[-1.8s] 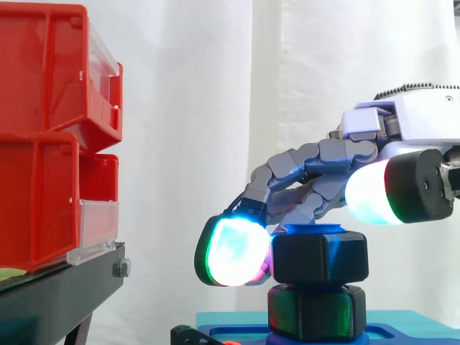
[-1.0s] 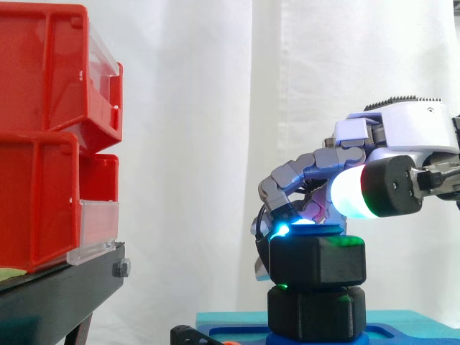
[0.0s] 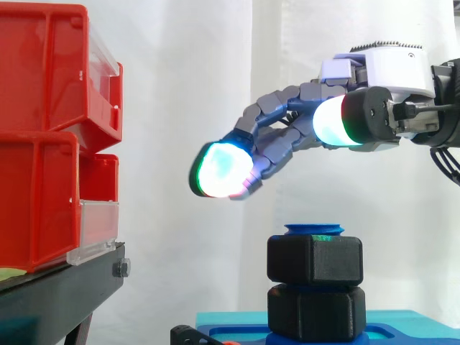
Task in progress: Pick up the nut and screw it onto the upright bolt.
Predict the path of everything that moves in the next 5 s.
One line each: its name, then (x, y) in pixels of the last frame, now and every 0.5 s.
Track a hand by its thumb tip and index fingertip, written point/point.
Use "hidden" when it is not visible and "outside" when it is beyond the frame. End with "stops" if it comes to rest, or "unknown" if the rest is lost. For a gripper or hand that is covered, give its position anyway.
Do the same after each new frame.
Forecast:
five-fingered robot hand: (315, 122)/(211, 193) (328, 152)/(210, 237) (337, 164)/(232, 265) (335, 168)/(244, 268) (330, 172)/(252, 266) (327, 168)/(249, 261) (327, 151)/(227, 252) (327, 147)/(225, 252) (328, 151)/(235, 259) (329, 154)/(245, 265) (322, 135)/(235, 244)

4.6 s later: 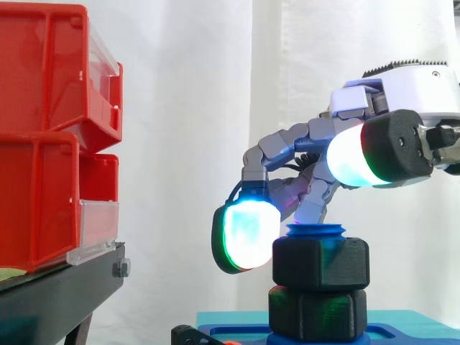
five-fingered robot hand: (329, 155)/(247, 267) (320, 130)/(232, 238) (310, 104)/(217, 209) (311, 103)/(204, 204) (327, 136)/(198, 234) (338, 162)/(210, 261) (342, 192)/(235, 286) (333, 191)/(262, 289) (322, 174)/(267, 273) (315, 136)/(219, 234) (322, 133)/(220, 245)

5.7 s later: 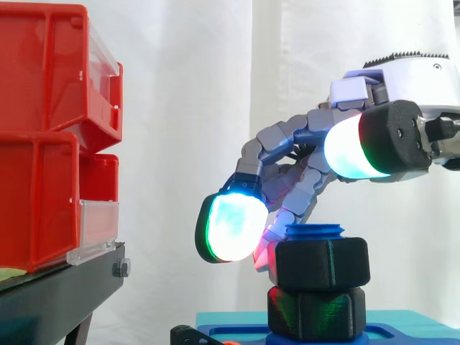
five-fingered robot hand: (326, 147)/(226, 257) (326, 163)/(250, 269) (326, 175)/(282, 266) (326, 166)/(257, 253) (332, 158)/(215, 241) (345, 179)/(219, 259) (342, 182)/(229, 264) (337, 187)/(259, 275) (333, 186)/(257, 273) (337, 165)/(228, 259) (337, 153)/(231, 264)

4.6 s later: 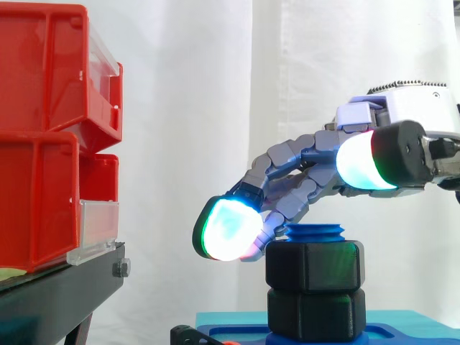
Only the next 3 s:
five-fingered robot hand: (339, 160)/(221, 256) (336, 151)/(234, 266) (334, 141)/(246, 275) (332, 144)/(253, 276) (329, 149)/(259, 275) (327, 154)/(264, 274) (334, 172)/(265, 281)

